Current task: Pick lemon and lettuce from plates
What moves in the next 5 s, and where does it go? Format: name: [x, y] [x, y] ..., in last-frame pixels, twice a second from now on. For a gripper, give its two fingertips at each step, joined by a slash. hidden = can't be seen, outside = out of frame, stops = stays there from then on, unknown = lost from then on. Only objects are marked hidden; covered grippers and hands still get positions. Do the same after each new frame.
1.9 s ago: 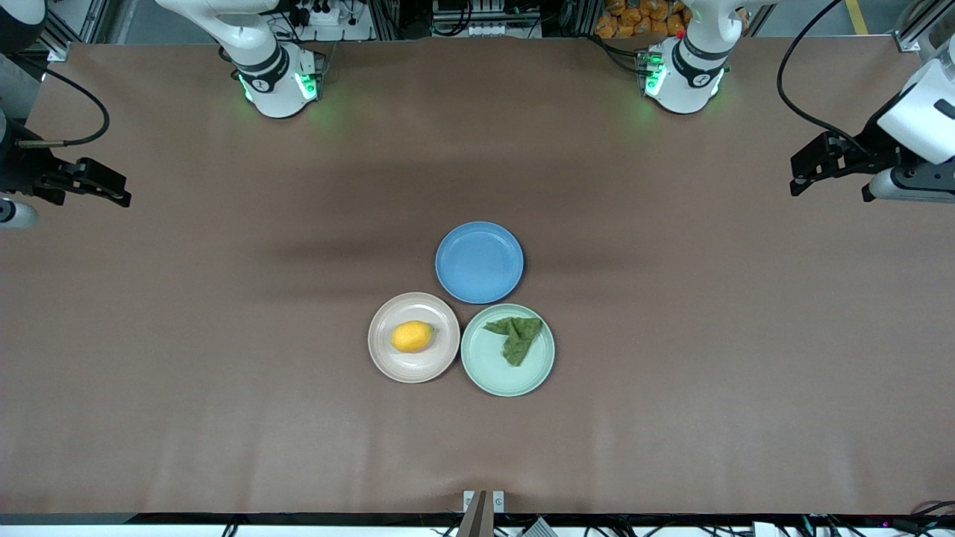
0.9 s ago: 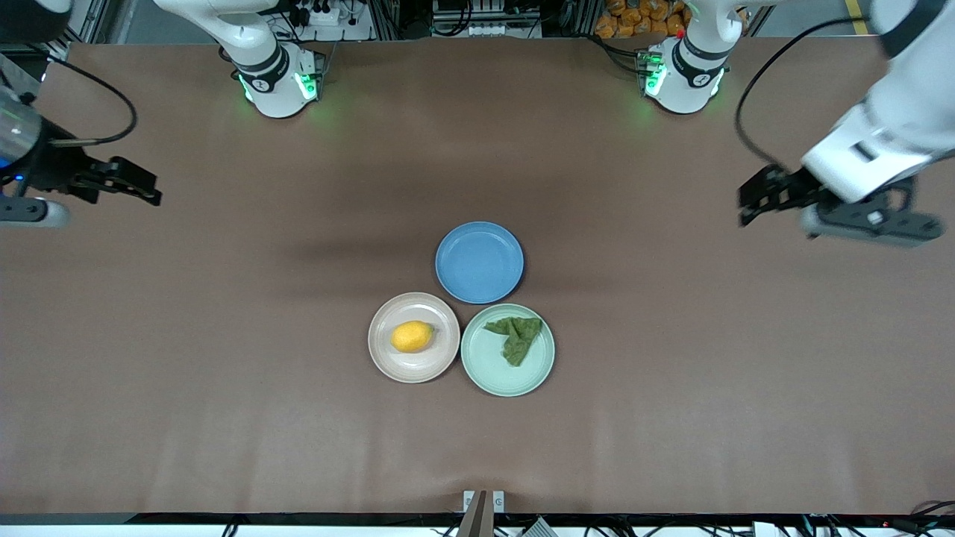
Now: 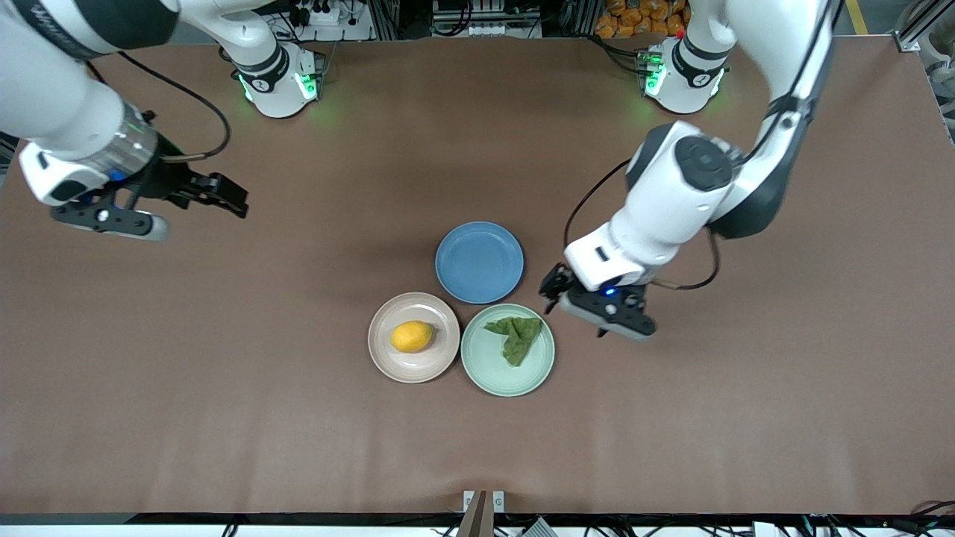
green lettuce leaf: [515, 337] [515, 337] [515, 337] [515, 337] [515, 337] [516, 340] [520, 347] [556, 359] [630, 364] [674, 361] [682, 355]
robot's left gripper: [550, 311]/[599, 331] [512, 332]/[551, 350] [508, 333]/[538, 347] [515, 333]/[537, 343] [514, 330]/[535, 340] [520, 333]/[530, 338] [529, 340]/[530, 341] [548, 352]/[549, 353] [657, 361]/[658, 361] [707, 356]/[708, 356] [694, 353]/[706, 354]
robot's right gripper: [189, 204]/[242, 211] [241, 218]/[293, 225] [306, 239]/[354, 249] [354, 285]/[396, 300] [372, 310]/[410, 326] [382, 317]/[418, 334] [393, 322]/[427, 339] [400, 326]/[433, 342] stops

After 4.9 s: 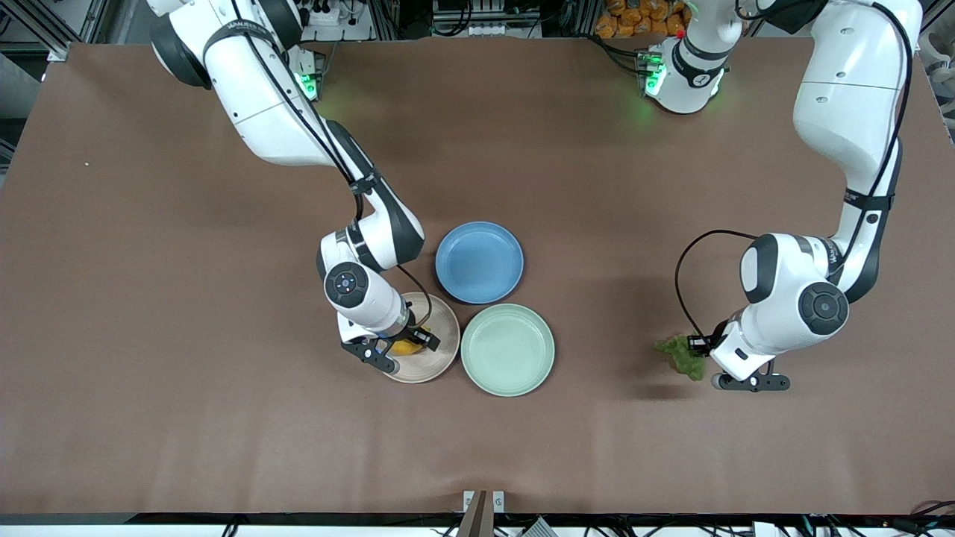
yellow lemon: [407, 340] [393, 341] [378, 341] [338, 343] [285, 346] [237, 344] [215, 322] [193, 300] [204, 291] stops
robot's left gripper: [696, 353]/[704, 353] [706, 365]/[744, 364] [755, 350]/[806, 349] [778, 290]/[837, 290] [785, 243]/[848, 244] [762, 224]/[823, 224] [775, 220]/[838, 220] [780, 221]/[843, 220] [789, 220]/[853, 218] [800, 220]/[863, 216] [802, 219]/[864, 216]
robot's right gripper: [405, 331]/[428, 344] [394, 333]/[418, 347] [375, 333]/[401, 344] [334, 334]/[363, 341] [283, 339]/[313, 341] [225, 341]/[257, 341] [190, 327]/[222, 325] [192, 294]/[222, 292] [203, 280]/[231, 278] [212, 283]/[240, 280] [207, 287]/[234, 284]

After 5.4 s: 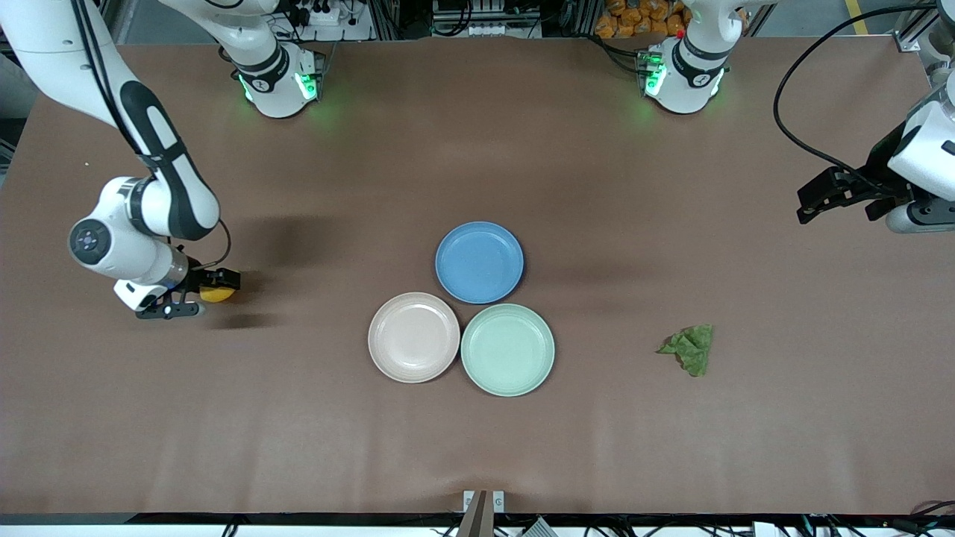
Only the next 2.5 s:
robot's right gripper: [199, 289]/[236, 286] [172, 290]/[212, 288] [142, 257]/[187, 258] [100, 228]/[151, 233] [54, 208]/[112, 212] [52, 200]/[110, 205]

